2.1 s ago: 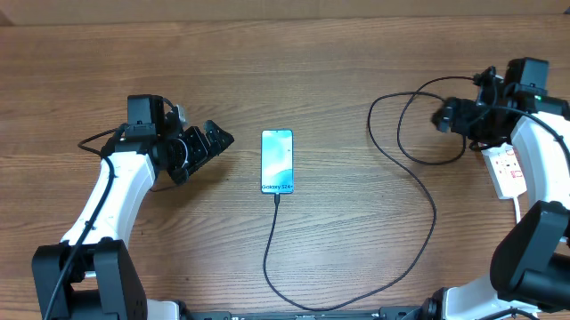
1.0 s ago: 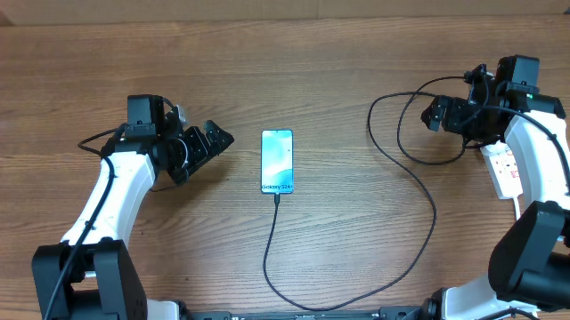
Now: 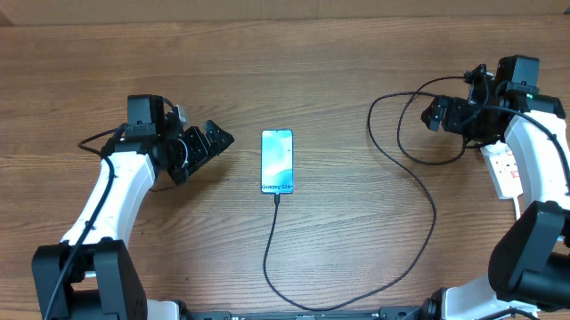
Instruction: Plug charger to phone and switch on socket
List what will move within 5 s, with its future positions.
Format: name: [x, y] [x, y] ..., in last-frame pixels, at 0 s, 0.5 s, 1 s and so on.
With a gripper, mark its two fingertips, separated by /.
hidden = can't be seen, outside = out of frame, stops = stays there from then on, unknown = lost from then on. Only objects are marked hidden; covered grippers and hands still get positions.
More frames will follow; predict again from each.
robot's left gripper: [200, 163]/[229, 141] [181, 161]/[215, 140] [192, 139]/[231, 130] [195, 163]/[233, 158] [193, 168]/[232, 164] [190, 180]/[229, 179] [189, 184]/[227, 184] [179, 194]/[219, 193] [168, 186]/[215, 191] [165, 184]/[213, 192] [160, 185]/[209, 190]

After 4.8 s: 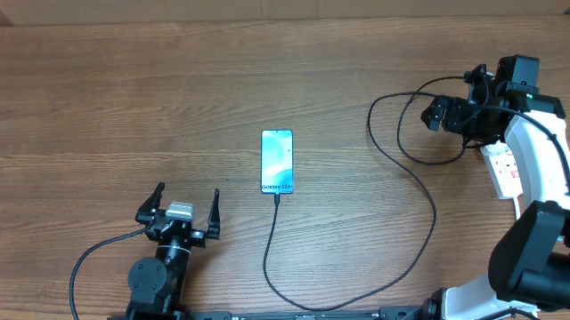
robot's right gripper: [424, 117]/[463, 126] [424, 117]/[463, 126] [424, 117]/[463, 126] [424, 117]/[463, 126] [424, 117]/[463, 126] [424, 117]/[463, 126] [425, 115]/[463, 124] [440, 98]/[484, 104] [441, 113]/[487, 121] [443, 130]/[491, 138] [403, 185]/[440, 191]

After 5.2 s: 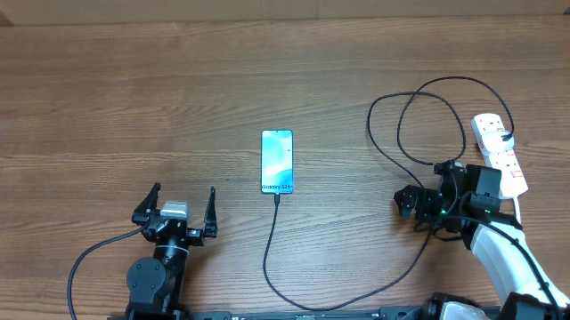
black charger cable: [413, 176] [408, 176] [400, 176] [394, 177] [391, 180] [389, 181] [391, 181] [396, 178] [399, 177] stops
robot's right gripper: [398, 196]/[434, 202] [397, 195]/[433, 200] [372, 194]/[407, 190] [370, 206]/[405, 198] [371, 204]/[406, 196] [371, 210]/[407, 201] [373, 210]/[409, 201] [373, 204]/[410, 192] [377, 197]/[417, 181] [382, 194]/[424, 175] [377, 197]/[420, 175]

